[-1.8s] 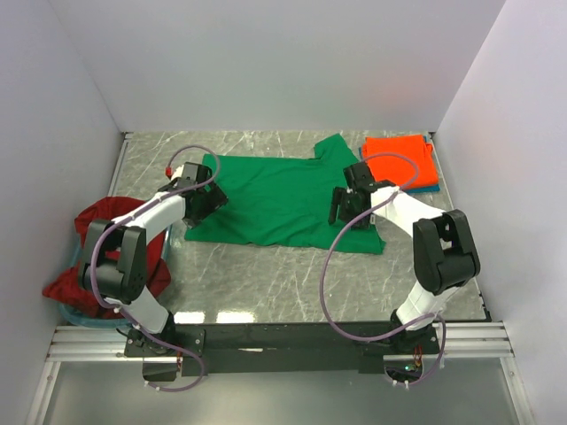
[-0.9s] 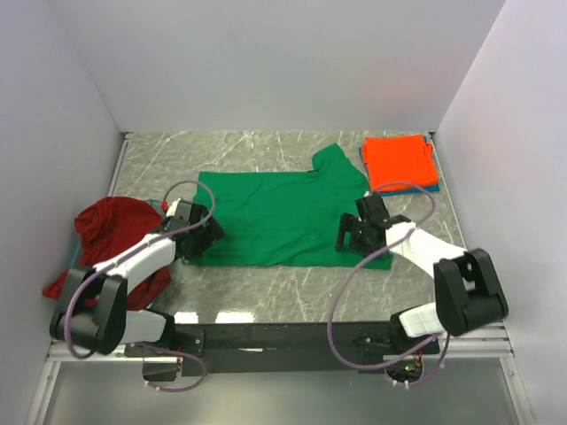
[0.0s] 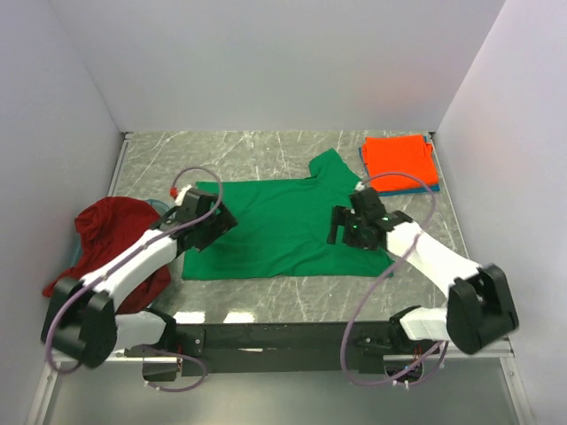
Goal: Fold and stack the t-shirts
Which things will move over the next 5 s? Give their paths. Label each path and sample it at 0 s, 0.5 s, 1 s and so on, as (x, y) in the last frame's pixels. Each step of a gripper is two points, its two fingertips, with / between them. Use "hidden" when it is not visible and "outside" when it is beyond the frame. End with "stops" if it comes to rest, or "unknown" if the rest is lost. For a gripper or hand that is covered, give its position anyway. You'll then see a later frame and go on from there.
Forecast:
green t-shirt: (291, 226) (291, 226) (290, 237) stops
robot's left gripper: (213, 240)/(236, 223) (226, 251)/(249, 236) (220, 265)/(244, 250) (207, 228)/(232, 210) (185, 199)/(207, 182) (192, 196)/(204, 187) (190, 202)/(200, 195) (196, 196)/(196, 196) (196, 197)/(196, 197) (197, 197)/(197, 197) (202, 196)/(202, 196)
robot's right gripper: (329, 241)/(356, 246) (317, 254)/(344, 256) (320, 266)/(348, 268) (330, 227)/(359, 232) (343, 215)/(372, 223) (335, 227)/(364, 232) (335, 228)/(363, 233) (337, 227)/(366, 232) (336, 215)/(365, 221) (329, 164)/(355, 171) (317, 151)/(341, 155)

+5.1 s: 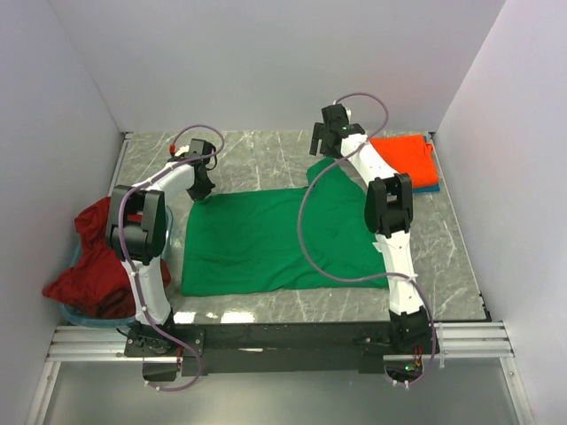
green t-shirt: (290, 237) (290, 237) (290, 237) (290, 237) (289, 239) (287, 243) (286, 251) stops
robot's left gripper: (202, 197)/(202, 197) (203, 198)/(203, 198) (203, 198)/(203, 198) (204, 198)/(204, 198) (203, 204)/(203, 204) (204, 212)/(204, 212) (196, 224)/(196, 224) (187, 232)/(187, 232) (180, 239)/(187, 234) (187, 231)/(212, 213) (212, 241)/(238, 229)
robot's right gripper: (317, 155)/(340, 158) (316, 162)/(337, 166) (318, 163)/(327, 165) (323, 165)/(323, 165) (326, 172)/(326, 172) (330, 196)/(330, 196) (347, 213)/(347, 213) (351, 229)/(351, 229) (353, 253)/(361, 254) (344, 256)/(365, 260) (335, 255)/(358, 264)

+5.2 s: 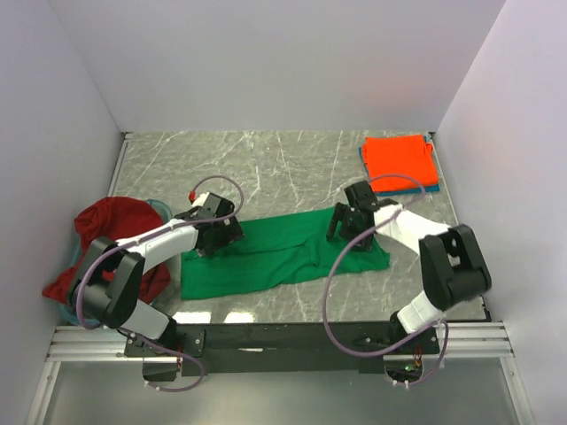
robot's left gripper: (212, 250)/(238, 238) (223, 259)/(247, 245) (251, 295)/(275, 279) (280, 303)/(306, 290) (280, 299)/(308, 289) (253, 311)/(282, 302) (248, 322)/(261, 317) (253, 325)/(255, 325) (253, 328)/(253, 328) stops
robot's right gripper: (328, 239)/(351, 248) (308, 198)/(331, 205) (298, 183)/(320, 187) (284, 175)/(305, 180) (274, 166)/(293, 173) (294, 142)/(317, 148) (321, 222)/(344, 228) (327, 230)/(350, 237) (322, 276)/(345, 278) (322, 322)/(342, 322) (331, 329)/(334, 329)

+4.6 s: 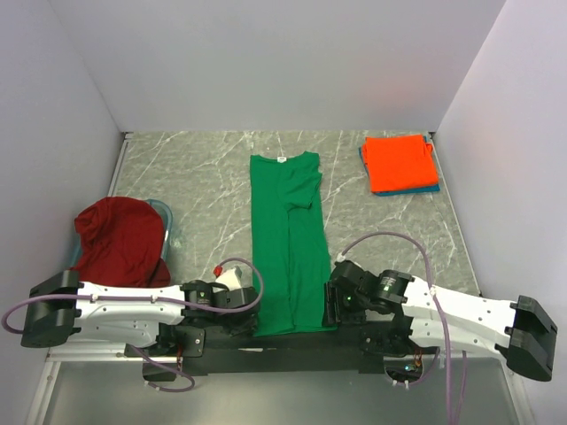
green t-shirt: (290, 245) (289, 246) (288, 241) (287, 222) (289, 214) (289, 211) stops
robot's left gripper: (255, 328)/(255, 328) (256, 330)/(256, 330) (264, 311)/(264, 311) (263, 257)/(263, 257) (256, 225)/(256, 225) (255, 214)/(255, 214) (256, 210)/(256, 210) (247, 215)/(264, 206) (237, 229)/(261, 216) (238, 262)/(260, 250) (247, 262)/(259, 255)
robot's right gripper: (323, 324)/(340, 324) (333, 329)/(333, 329) (323, 307)/(323, 307) (323, 258)/(323, 258) (320, 226)/(320, 226) (317, 215)/(317, 215) (315, 211)/(315, 211) (303, 208)/(321, 213) (313, 222)/(335, 228) (317, 245)/(338, 251) (320, 250)/(333, 255)

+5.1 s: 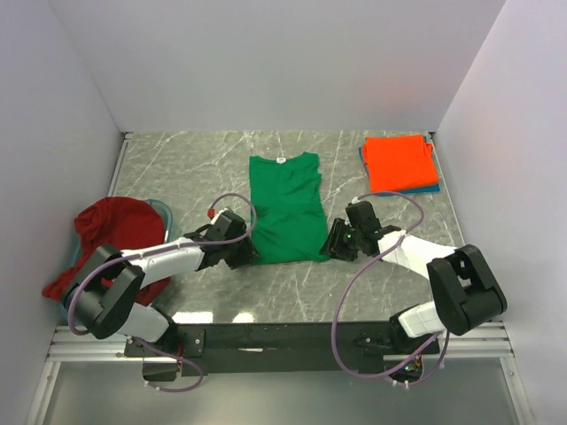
green t-shirt: (288, 210) (288, 213) (289, 226) (290, 243) (290, 242) (288, 236) (286, 235) (284, 234) (285, 228) (286, 224) (286, 223)
robot's left gripper: (249, 261)/(259, 255) (256, 259)/(256, 259) (253, 274)/(253, 274) (251, 283)/(251, 283) (250, 260)/(250, 260) (243, 232)/(243, 232) (244, 214)/(244, 214) (245, 202)/(245, 202) (252, 192)/(252, 192) (251, 191)/(256, 189) (245, 194)/(269, 181)
robot's right gripper: (321, 252)/(331, 256) (323, 255)/(327, 257) (329, 272)/(329, 272) (335, 288)/(335, 288) (336, 273)/(336, 273) (329, 245)/(329, 245) (327, 231)/(327, 231) (324, 219)/(324, 219) (323, 208)/(323, 208) (317, 194)/(332, 202) (313, 199)/(331, 206)

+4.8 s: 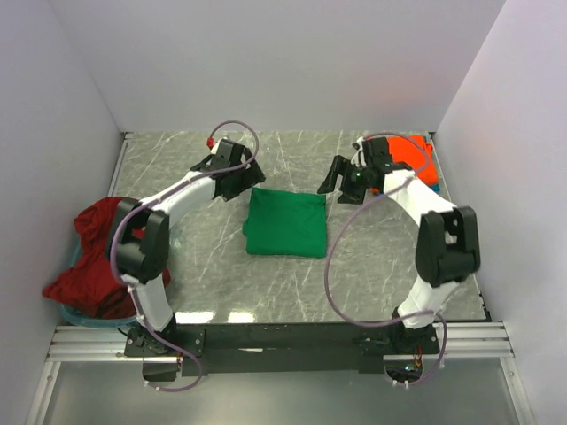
green t-shirt: (286, 223) (286, 223) (286, 222) (286, 221) (286, 221) (286, 221) (286, 221) (285, 221) (292, 214) (329, 191) (369, 169)
robot's left gripper: (240, 193)/(263, 180) (255, 196)/(279, 184) (252, 201)/(275, 189) (247, 189)/(271, 176) (201, 207)/(224, 191) (189, 243)/(212, 225) (185, 247)/(209, 229) (184, 248)/(208, 230) (180, 250)/(204, 230) (172, 253)/(194, 230) (169, 256)/(192, 233)
robot's right gripper: (318, 192)/(336, 201) (303, 198)/(320, 205) (297, 195)/(315, 203) (309, 178)/(331, 185) (349, 188)/(374, 196) (325, 215)/(347, 222) (308, 218)/(326, 225) (308, 226)/(312, 227) (315, 210)/(317, 210) (351, 178)/(353, 177) (385, 156)/(388, 155)

